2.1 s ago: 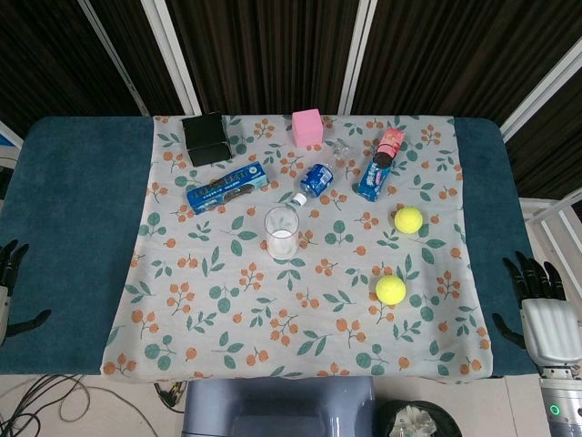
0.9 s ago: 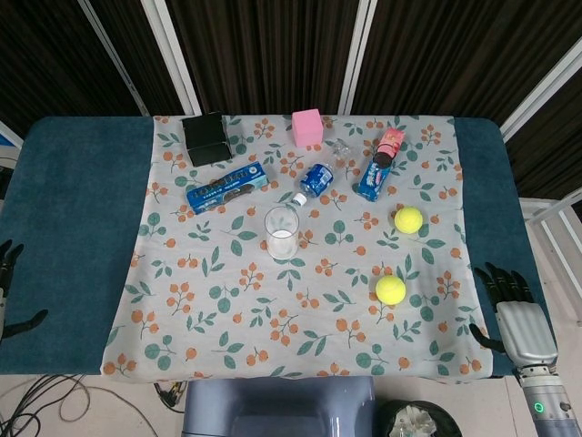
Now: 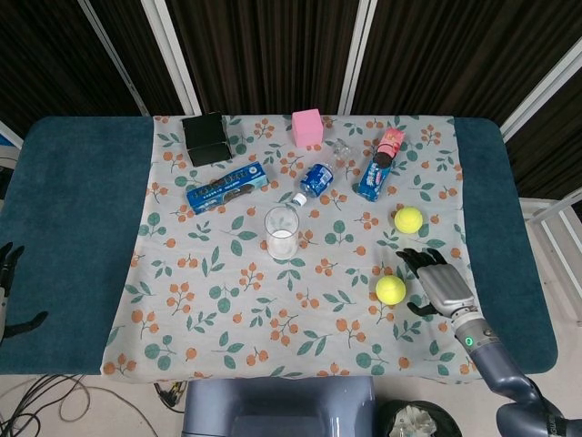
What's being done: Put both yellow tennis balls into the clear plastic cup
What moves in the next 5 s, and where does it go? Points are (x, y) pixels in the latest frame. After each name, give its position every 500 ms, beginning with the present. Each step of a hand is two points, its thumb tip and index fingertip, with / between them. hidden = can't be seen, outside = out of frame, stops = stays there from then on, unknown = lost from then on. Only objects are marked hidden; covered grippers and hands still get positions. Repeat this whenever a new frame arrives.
yellow tennis ball: (390, 290) (390, 290) (390, 290) (389, 292) (391, 277) (384, 224) (356, 196) (318, 199) (296, 203) (280, 212) (282, 219)
right robot hand: (408, 304)/(397, 253) (400, 326)/(386, 270) (392, 318)/(381, 269) (387, 309)/(380, 275) (387, 294)/(382, 262) (379, 241)/(375, 208) (351, 214)/(347, 180) (315, 215)/(309, 183) (293, 221)/(286, 188) (278, 230)/(269, 196) (283, 231)/(272, 193)

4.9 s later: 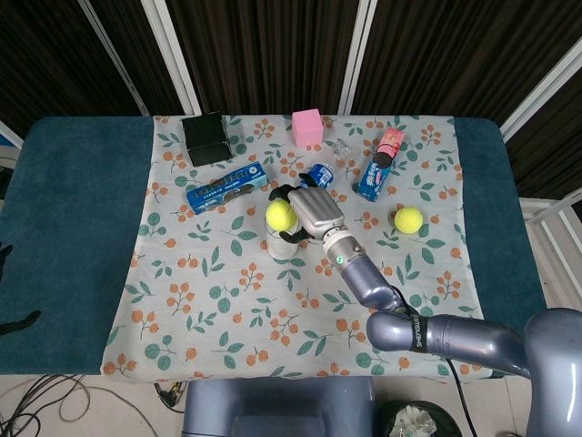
yellow tennis ball: (282, 215) (283, 236) stops
yellow tennis ball: (408, 219) (408, 219) hidden (408, 219) (408, 219) (408, 219) (408, 219) (403, 221) (390, 210) (350, 188) (308, 190)
right robot hand: (281, 234)/(270, 198) (292, 218)/(281, 175) (351, 213)/(344, 167) (401, 227)/(400, 183) (413, 238)/(415, 197) (406, 242)/(407, 201) (401, 240)/(401, 201) (394, 234)/(395, 205) (382, 224)/(382, 196) (342, 204)/(338, 174) (301, 206)/(295, 175)

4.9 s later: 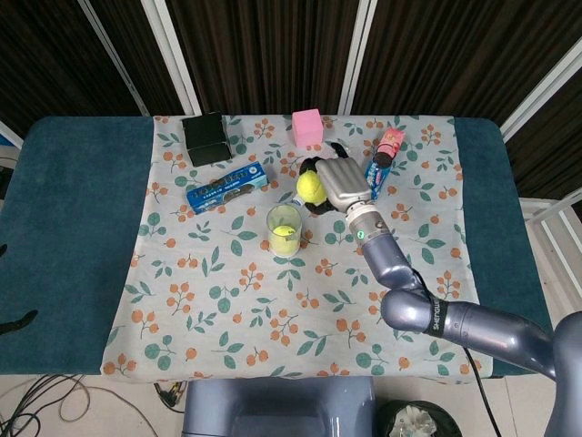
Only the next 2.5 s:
yellow tennis ball: (313, 187) (286, 203) (281, 219) (283, 225) stops
left robot hand: (36, 311)/(6, 245) (35, 310)/(4, 245) (35, 310)/(4, 244) (34, 310)/(3, 245) (38, 312)/(9, 246) (45, 314)/(18, 249)
right robot hand: (306, 203)/(300, 172) (281, 220)/(274, 188) (278, 234)/(266, 192) (310, 224)/(299, 175) (366, 233)/(359, 180) (424, 256)/(418, 202)

